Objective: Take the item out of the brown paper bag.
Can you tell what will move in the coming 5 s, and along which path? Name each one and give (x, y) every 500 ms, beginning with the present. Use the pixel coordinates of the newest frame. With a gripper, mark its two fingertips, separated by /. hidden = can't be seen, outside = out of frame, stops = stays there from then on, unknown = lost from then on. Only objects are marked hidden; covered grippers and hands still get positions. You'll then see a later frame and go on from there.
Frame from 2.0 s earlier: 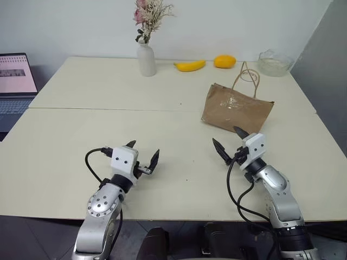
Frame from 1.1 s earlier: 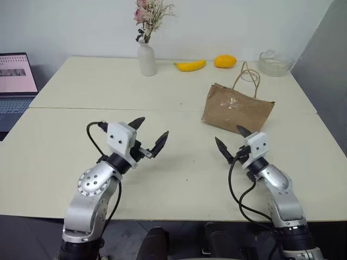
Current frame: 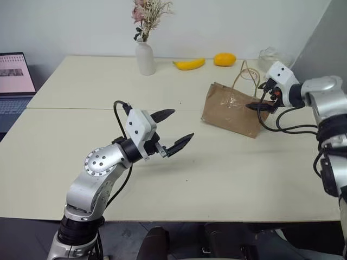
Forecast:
brown paper bag: (237, 108) (235, 108) (227, 107) (210, 102) (221, 105) (224, 106) (224, 107) (222, 106) (207, 101) (184, 99) (171, 100)
left gripper: (175, 110)/(194, 133) (175, 113)/(193, 136) (170, 128)/(187, 152) (153, 129)/(173, 150) (158, 122)/(177, 144) (166, 120)/(184, 144) (166, 120)/(184, 144) (164, 119)/(183, 141) (148, 122)/(170, 141) (126, 128)/(152, 142) (117, 128)/(144, 140)
right gripper: (246, 106)/(258, 87) (248, 109)/(252, 100) (240, 103)/(242, 100) (212, 93)/(214, 89) (231, 99)/(234, 92) (236, 111)/(241, 94) (228, 92)/(231, 85) (224, 78)/(225, 75) (205, 63)/(207, 60) (177, 54)/(179, 52) (161, 54)/(163, 51)

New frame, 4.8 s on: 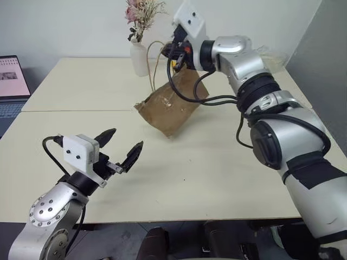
brown paper bag: (172, 99) (169, 100) (165, 102) (175, 109) (176, 109) (179, 110) (182, 112) (184, 113) stops
left gripper: (116, 129)/(143, 141) (119, 127)/(146, 139) (123, 125)/(149, 138) (124, 126)/(151, 139) (126, 124)/(152, 138) (130, 123)/(154, 138) (134, 123)/(157, 138) (150, 129)/(164, 138) (168, 128)/(170, 130) (168, 128)/(170, 130) (163, 121)/(165, 123)
right gripper: (161, 53)/(163, 50) (161, 56)/(163, 53) (161, 60)/(163, 57) (173, 72)/(175, 69) (173, 72)/(175, 69) (181, 80)/(184, 72) (192, 91)/(195, 76) (209, 115)/(215, 99) (208, 146)/(215, 129) (207, 143)/(215, 128) (208, 142)/(216, 127)

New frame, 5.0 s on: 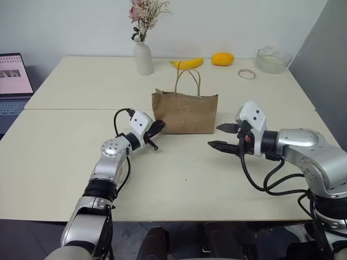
brown paper bag: (184, 112) (183, 112) (183, 112) (183, 117) (184, 129) (184, 142) (186, 148) (188, 147) (190, 147) (191, 146) (191, 144)
left gripper: (163, 121)/(165, 123) (152, 124)/(162, 132) (142, 128)/(159, 141) (140, 136)/(159, 152) (144, 151)/(161, 169) (148, 166)/(163, 187) (158, 171)/(170, 194) (174, 167)/(182, 188) (191, 162)/(194, 183) (198, 151)/(199, 167) (198, 144)/(199, 151)
right gripper: (208, 142)/(216, 127) (207, 117)/(213, 107) (207, 92)/(209, 86) (200, 92)/(202, 89) (201, 111)/(203, 108) (203, 130)/(205, 126) (207, 150)/(209, 144) (213, 174)/(215, 162) (219, 198)/(221, 180) (213, 207)/(215, 186) (197, 204)/(200, 183)

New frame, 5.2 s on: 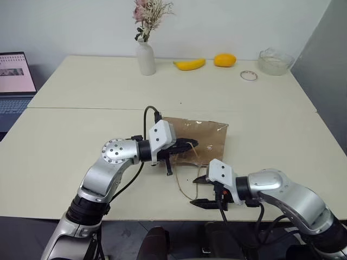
brown paper bag: (191, 142) (191, 138) (189, 130) (188, 122) (190, 129) (190, 134) (189, 134) (190, 134) (190, 133) (189, 128) (188, 129)
left gripper: (197, 141)/(198, 144) (201, 130)/(202, 133) (190, 94)/(191, 96) (182, 48)/(183, 52) (194, 61)/(196, 64) (201, 67)/(202, 70) (199, 65)/(200, 68) (197, 62)/(198, 66) (198, 61)/(199, 65) (198, 62)/(199, 65) (195, 62)/(196, 65)
right gripper: (190, 202)/(192, 181) (181, 200)/(183, 189) (183, 187)/(185, 184) (186, 183)/(187, 180) (194, 182)/(196, 170) (190, 171)/(195, 149) (176, 154)/(180, 133) (173, 147)/(175, 126) (172, 147)/(174, 126) (172, 146)/(173, 125) (174, 145)/(173, 125)

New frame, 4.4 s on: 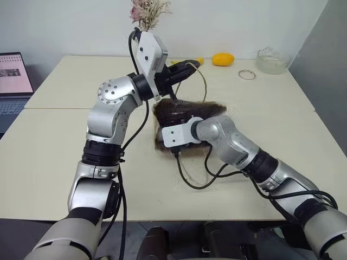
brown paper bag: (190, 128) (189, 129) (187, 129) (189, 131) (187, 128) (183, 126) (180, 122) (181, 120) (177, 119) (177, 113) (178, 105)
red ketchup bottle: (181, 133) (181, 133) (181, 132) (183, 132) (184, 131) (178, 132) (177, 127) (250, 105) (261, 134) (259, 121) (260, 121)
left gripper: (198, 62)/(200, 65) (196, 62)/(197, 65) (193, 62)/(194, 65) (192, 62)/(193, 66) (193, 62)/(194, 66) (192, 62)/(193, 65) (187, 64)/(188, 67) (184, 64)/(185, 68) (183, 66)/(184, 69) (170, 62)/(171, 65) (156, 68)/(169, 87)
right gripper: (171, 146)/(172, 125) (173, 145)/(173, 125) (175, 144)/(173, 124) (177, 142)/(174, 124) (179, 141)/(176, 123) (180, 141)/(177, 122) (178, 136)/(178, 116) (248, 117)/(251, 99) (262, 143)/(263, 125) (226, 122)/(241, 94) (217, 120)/(234, 96)

